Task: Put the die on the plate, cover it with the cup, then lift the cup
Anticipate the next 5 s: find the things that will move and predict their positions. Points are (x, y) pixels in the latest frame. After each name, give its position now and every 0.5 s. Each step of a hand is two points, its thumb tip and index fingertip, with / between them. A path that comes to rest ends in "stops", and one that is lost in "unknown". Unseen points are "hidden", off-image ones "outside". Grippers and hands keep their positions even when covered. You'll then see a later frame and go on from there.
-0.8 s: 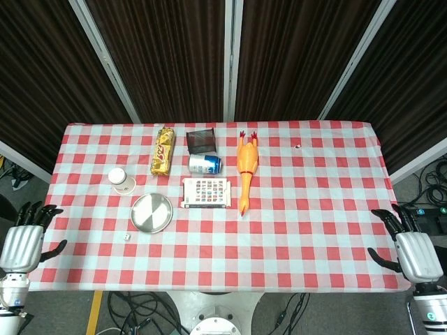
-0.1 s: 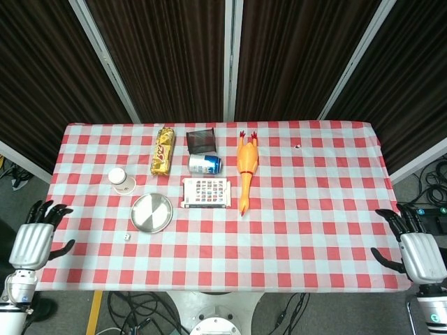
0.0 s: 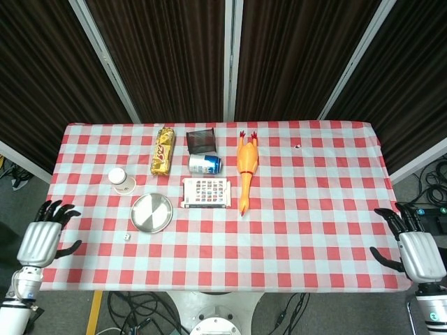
small white die: (127, 237) (127, 237) (127, 237) (127, 237) (132, 230) (149, 218) (155, 216) stops
white paper cup: (122, 181) (122, 181) (122, 181) (122, 181) (122, 181) (122, 181) (122, 181) (122, 181) (122, 181) (124, 181) (138, 190)
left robot hand: (80, 241)/(80, 214) (117, 241)/(122, 222) (122, 241)/(126, 228) (127, 241)/(130, 232) (131, 234)/(134, 225) (145, 222)/(150, 206) (126, 212)/(128, 191) (108, 201)/(102, 177) (120, 191)/(113, 169) (126, 187)/(118, 168) (138, 197)/(133, 177)

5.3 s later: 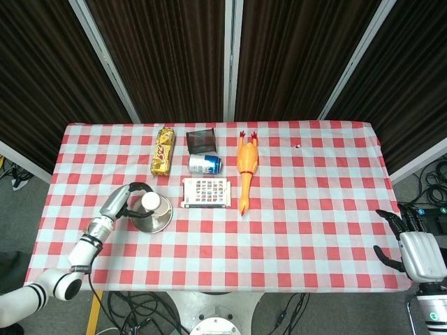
white paper cup: (155, 204) (152, 211) (147, 204) (147, 204) (143, 208) (144, 207) (145, 203) (148, 207) (147, 212) (127, 194) (118, 185)
left robot hand: (153, 213)/(152, 191) (156, 222)/(155, 202) (145, 212)/(142, 193) (145, 212)/(142, 193) (150, 219)/(148, 199) (152, 219)/(149, 198) (144, 212)/(140, 192) (147, 214)/(144, 195) (152, 223)/(150, 203) (128, 202)/(122, 182) (120, 193)/(110, 167)

